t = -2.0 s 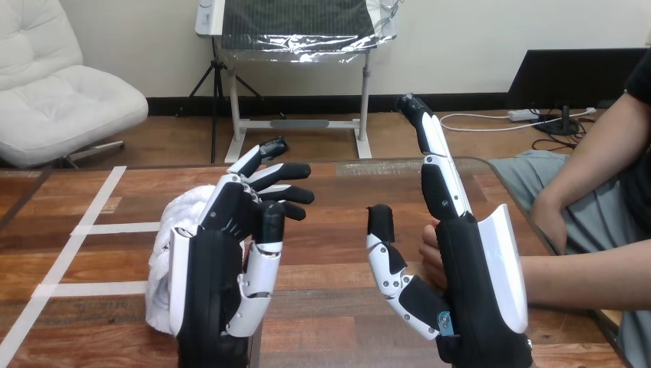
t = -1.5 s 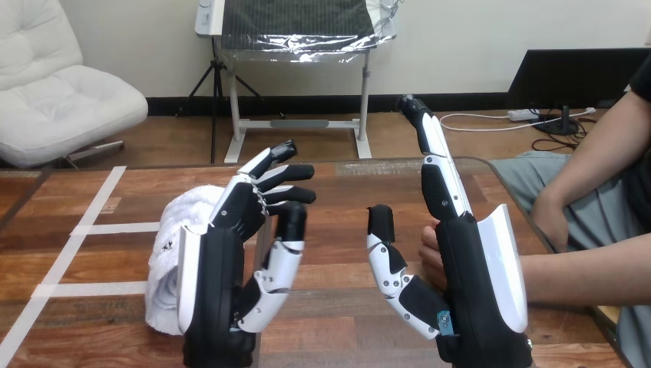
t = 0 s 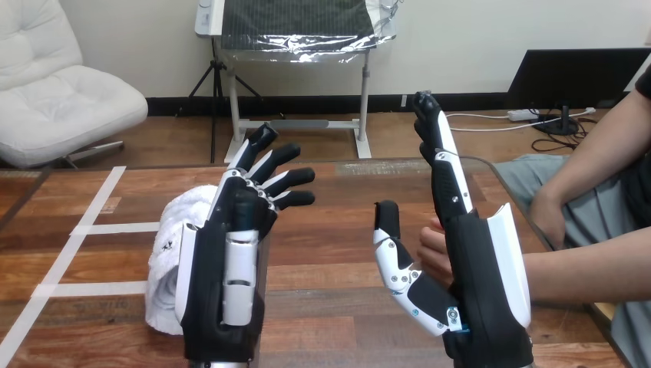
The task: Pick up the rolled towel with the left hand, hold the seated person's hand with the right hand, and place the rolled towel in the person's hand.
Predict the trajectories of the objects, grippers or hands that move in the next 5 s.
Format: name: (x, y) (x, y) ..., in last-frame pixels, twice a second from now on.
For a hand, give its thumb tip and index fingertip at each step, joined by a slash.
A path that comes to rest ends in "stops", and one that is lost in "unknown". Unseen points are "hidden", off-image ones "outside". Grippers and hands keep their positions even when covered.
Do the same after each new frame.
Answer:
left robot hand: (245, 192)/(274, 129) (294, 207)/(275, 141) (312, 230)/(267, 161) (284, 230)/(228, 163) (260, 193)/(189, 126) (260, 152)/(185, 79) (262, 138)/(185, 65) (264, 148)/(185, 84) (269, 162)/(191, 109) (277, 178)/(195, 135) (275, 198)/(193, 155)
right robot hand: (387, 202)/(422, 94) (384, 204)/(419, 96) (384, 206)/(420, 98) (385, 206)/(421, 99) (385, 207)/(421, 100) (384, 208)/(420, 100) (383, 209)/(417, 102) (382, 211)/(414, 106) (379, 213)/(406, 111) (373, 217)/(397, 118) (375, 216)/(397, 118)

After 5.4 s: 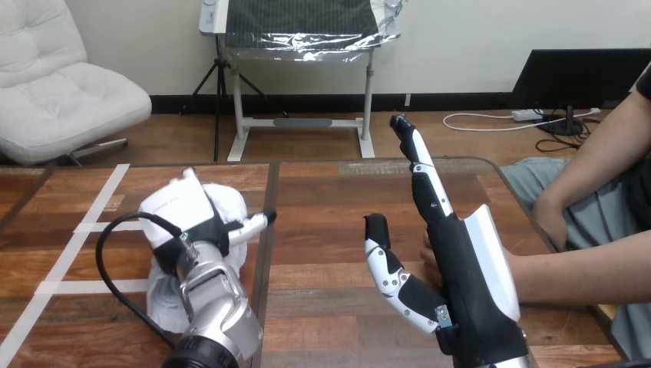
rolled white towel: (195, 258) (193, 257) (191, 257) (190, 257) (190, 258) (189, 258) (189, 259) (192, 259) (198, 260) (210, 260) (244, 259)
left robot hand: (274, 215)/(191, 171) (267, 226)/(185, 186) (264, 230)/(182, 192) (261, 235)/(180, 200) (258, 241)/(179, 208) (245, 240)/(176, 215) (238, 243)/(177, 218) (236, 246)/(181, 219) (241, 247)/(188, 218) (251, 247)/(200, 216) (279, 244)/(235, 208)
right robot hand: (375, 216)/(397, 118) (377, 217)/(398, 119) (376, 221)/(395, 125) (376, 223)/(395, 126) (378, 223)/(395, 127) (380, 221)/(399, 123) (381, 221)/(399, 123) (382, 221)/(398, 124) (382, 221)/(396, 126) (382, 222)/(394, 129) (382, 229)/(393, 136)

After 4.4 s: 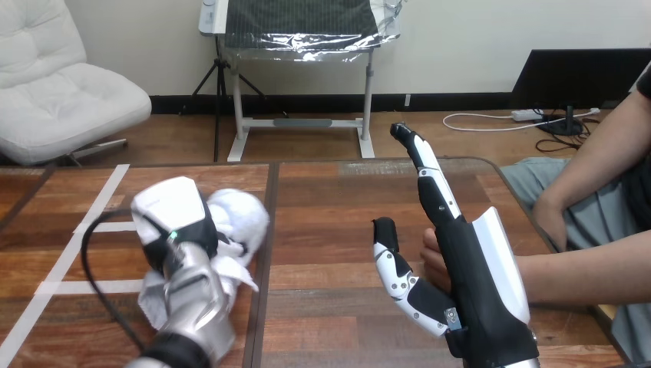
rolled white towel: (203, 260) (238, 258) (271, 264) (290, 263) (296, 251) (285, 226) (282, 214) (286, 216) (290, 219) (299, 222) (302, 222)
left robot hand: (245, 248)/(193, 218) (273, 244)/(228, 209) (301, 243)/(258, 219) (308, 239)/(270, 218) (302, 225)/(267, 208) (281, 202)/(249, 186) (277, 191)/(244, 176) (282, 195)/(248, 178) (287, 198)/(251, 180) (299, 204)/(260, 183) (304, 205)/(263, 183)
right robot hand: (382, 221)/(395, 127) (382, 228)/(393, 134) (384, 233)/(395, 141) (385, 233)/(397, 141) (390, 231)/(402, 139) (401, 223)/(415, 132) (414, 219)/(429, 128) (428, 227)/(441, 138) (441, 236)/(454, 148) (467, 266)/(471, 171) (492, 285)/(484, 186)

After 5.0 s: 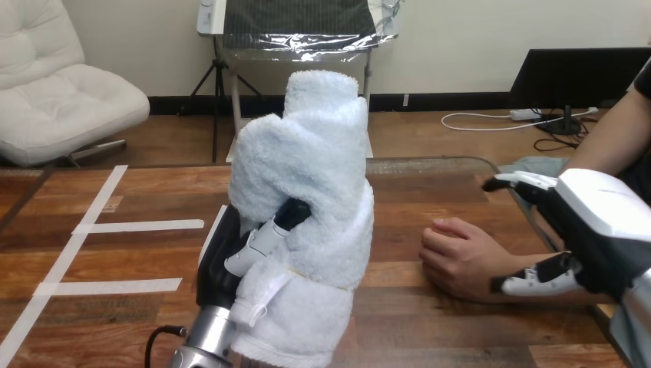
rolled white towel: (302, 222) (303, 226) (304, 229) (303, 229) (302, 231) (300, 232) stops
left robot hand: (304, 205)/(263, 183) (306, 210)/(265, 187) (307, 213)/(265, 190) (306, 213)/(264, 190) (305, 215)/(263, 192) (304, 216)/(262, 194) stops
right robot hand: (492, 285)/(484, 186) (519, 299)/(505, 205) (541, 314)/(520, 224) (538, 329)/(517, 242) (540, 331)/(518, 246) (543, 332)/(519, 250) (544, 331)/(520, 252) (545, 329)/(521, 253) (547, 330)/(524, 255) (548, 331)/(529, 256) (548, 333)/(532, 257)

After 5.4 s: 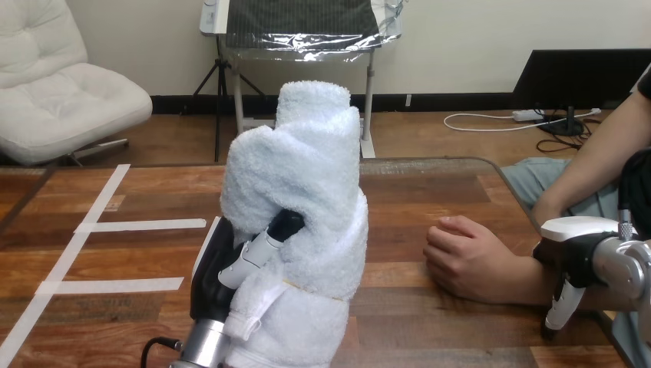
rolled white towel: (295, 231) (292, 228) (290, 227) (290, 227) (288, 226) (288, 227) (288, 228) (289, 231) (293, 240) (298, 245) (305, 244)
left robot hand: (299, 216)/(256, 192) (295, 214)/(253, 190) (293, 212)/(251, 188) (293, 212)/(251, 188) (291, 211)/(250, 187) (292, 211)/(250, 188) (292, 211)/(250, 189) (294, 213)/(252, 192) (300, 220)/(260, 200) (307, 223)/(270, 205) (316, 221)/(280, 204)
right robot hand: (547, 335)/(534, 257) (546, 331)/(534, 257) (542, 324)/(533, 257) (540, 323)/(533, 257) (536, 323)/(532, 256) (534, 321)/(532, 256) (534, 318)/(532, 255) (532, 314)/(532, 253) (529, 306)/(530, 244) (525, 296)/(528, 234) (522, 285)/(525, 223)
human hand (person's left) on the right: (440, 220)/(428, 234) (440, 221)/(427, 234) (437, 224)/(425, 236) (439, 224)/(427, 236) (437, 223)/(425, 235) (437, 220)/(420, 233) (437, 218)/(415, 230) (437, 213)/(409, 226) (436, 201)/(402, 220) (434, 188)/(397, 210) (430, 173)/(395, 195)

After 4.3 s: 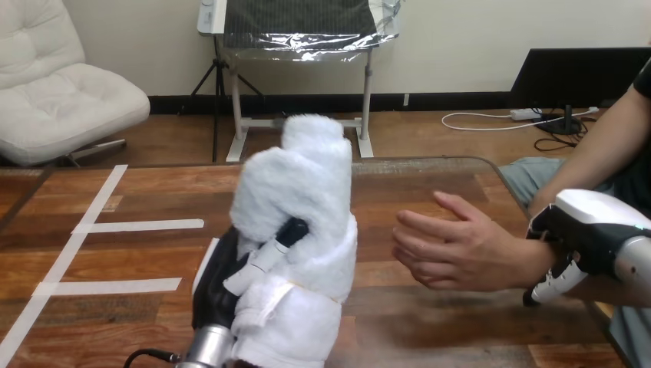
rolled white towel: (295, 246) (302, 245) (309, 243) (315, 241) (322, 236) (338, 231) (363, 223) (376, 216) (380, 219) (382, 222) (385, 222)
left robot hand: (303, 224)/(265, 205) (312, 222)/(276, 204) (321, 220)/(286, 203) (330, 218)/(296, 201) (338, 212)/(305, 196) (355, 207)/(321, 190) (380, 200)/(346, 182) (393, 196)/(359, 175) (397, 196)/(363, 179) (399, 197)/(365, 181) (402, 197)/(368, 181)
right robot hand: (527, 301)/(529, 239) (523, 290)/(526, 227) (520, 278)/(523, 216) (516, 268)/(520, 205) (513, 263)/(518, 200) stops
human hand (person's left) on the right: (435, 194)/(398, 216) (431, 179)/(396, 201) (427, 164)/(394, 186) (423, 152)/(391, 171) (417, 151)/(386, 163) (417, 155)/(379, 163) (419, 161)/(369, 164) (422, 163)/(372, 157) (424, 165)/(374, 159) (426, 167)/(377, 160) (428, 167)/(380, 160)

